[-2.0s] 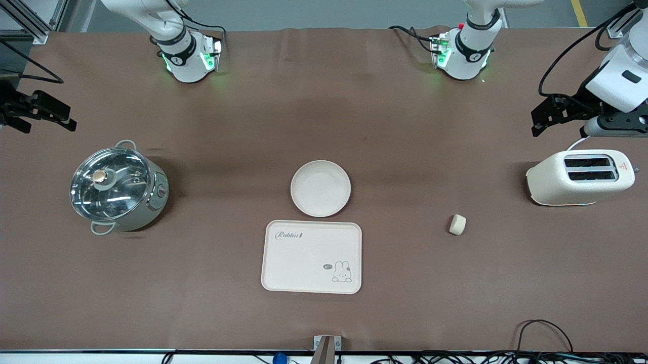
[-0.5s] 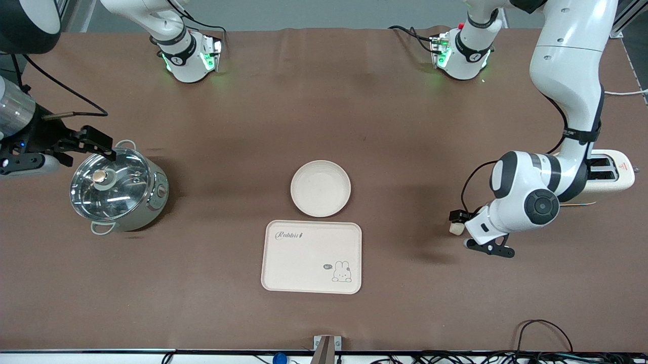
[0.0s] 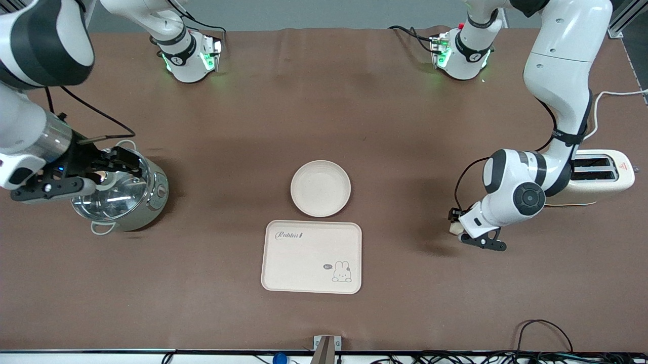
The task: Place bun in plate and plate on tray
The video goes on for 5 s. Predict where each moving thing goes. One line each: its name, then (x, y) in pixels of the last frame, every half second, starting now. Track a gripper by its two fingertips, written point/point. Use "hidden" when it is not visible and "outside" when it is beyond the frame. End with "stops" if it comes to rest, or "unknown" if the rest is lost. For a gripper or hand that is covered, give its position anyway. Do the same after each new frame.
small white bun: (458, 224) (443, 225) hidden hidden hidden hidden (324, 182) stops
robot's left gripper: (452, 221)/(470, 225) (449, 224)/(451, 224) (374, 198)/(377, 197) (322, 178)/(330, 174) (325, 188)/(349, 178) (385, 201)/(415, 193) (480, 156)/(520, 149) (511, 145)/(555, 143) (546, 153)/(592, 155) stops
robot's right gripper: (103, 181)/(140, 174) (155, 194)/(192, 188) (193, 214)/(226, 208) (211, 219)/(243, 213) (224, 217)/(254, 210) (244, 207)/(275, 201) (266, 204)/(292, 199) (280, 197)/(299, 190) (284, 198)/(301, 190) stops

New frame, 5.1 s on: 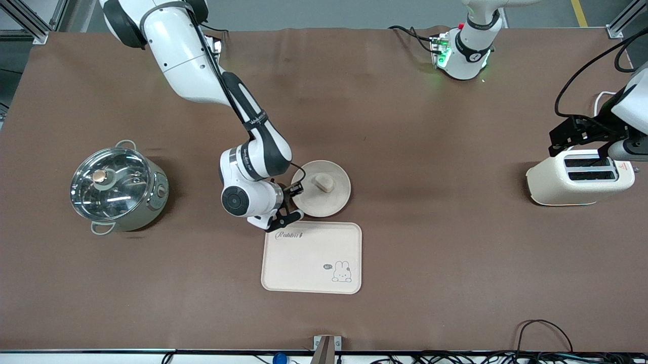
small white bun: (324, 182) (325, 181) (328, 178) (329, 198) (327, 229) (322, 246) (321, 252) (321, 257) stops
round cream plate: (321, 188) (322, 187) (325, 184) (324, 203) (321, 234) (314, 251) (313, 255) stops
robot's right gripper: (289, 195)/(299, 191) (293, 194)/(296, 192) (297, 190)/(298, 190) (295, 203)/(296, 203) (292, 232)/(293, 232) (286, 243)/(287, 243) (285, 249)/(286, 249) (284, 248)/(285, 249) (283, 246)/(292, 247) (255, 244)/(279, 244) (201, 235)/(232, 232)

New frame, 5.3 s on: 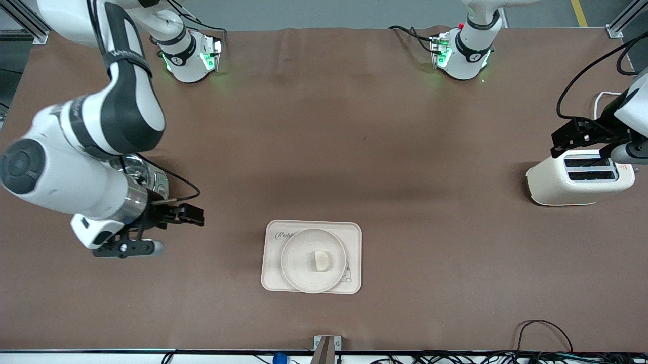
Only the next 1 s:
robot's right gripper: (168, 225)/(202, 223) (115, 202)/(152, 201) (65, 159)/(106, 156)

